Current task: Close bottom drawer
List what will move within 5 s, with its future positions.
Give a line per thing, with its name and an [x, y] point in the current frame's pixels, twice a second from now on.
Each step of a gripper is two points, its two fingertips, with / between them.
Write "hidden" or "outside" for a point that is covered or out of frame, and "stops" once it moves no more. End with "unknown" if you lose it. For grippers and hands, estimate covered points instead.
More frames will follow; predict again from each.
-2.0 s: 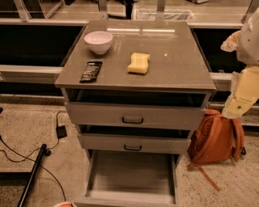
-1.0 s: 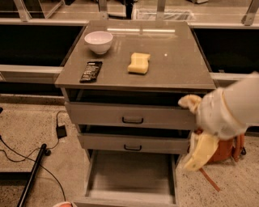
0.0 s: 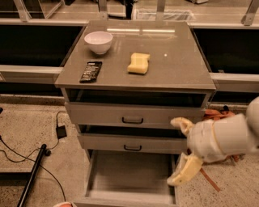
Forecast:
robot gripper: [171, 122]/[168, 182] [165, 149]/[163, 201] [161, 157]/[160, 205] [160, 158]/[159, 205] [159, 160]/[157, 203] [158, 162]/[156, 204] [157, 168]/[156, 205] [157, 179]/[159, 205] [158, 195]/[161, 205] [158, 205]/[159, 205] [157, 205]/[158, 205]

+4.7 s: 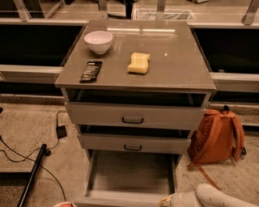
grey drawer with black handle: [131, 181] [131, 181] [131, 181] [131, 181] [131, 181] [131, 181] [131, 181] [131, 180] [131, 177] [131, 173] [132, 169]
robot gripper: [158, 205]/[159, 205] [156, 205]/[157, 205] [156, 205]/[157, 205] [154, 201]/[156, 205] [152, 190]/[154, 205] [151, 185]/[153, 205] [151, 180]/[152, 205] [148, 179]/[152, 205] [146, 177]/[150, 205] [144, 175]/[146, 204] [142, 173]/[143, 202]

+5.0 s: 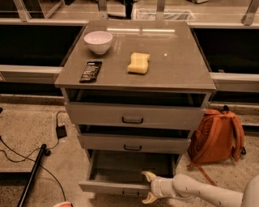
grey drawer with black handle: [132, 169] [132, 169] [132, 169] [132, 169] [132, 167] [132, 165] [132, 163] [132, 162] [132, 160] [132, 159] [132, 156]
robot gripper: [142, 173]/[143, 202] [144, 181]/[146, 205] [146, 197]/[147, 204] [146, 197]/[146, 199] [143, 194]/[143, 195] [140, 191]/[141, 192] [140, 188]/[140, 190] [138, 185]/[138, 187] [137, 184]/[138, 186] [137, 181]/[138, 183] [137, 175]/[138, 177]

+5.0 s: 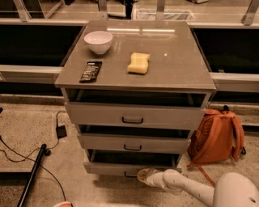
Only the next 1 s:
grey drawer with black handle: [132, 156] [133, 153] [133, 151]
robot gripper: [137, 175]/[138, 177] [139, 167]/[137, 179] [142, 161]/[137, 190]

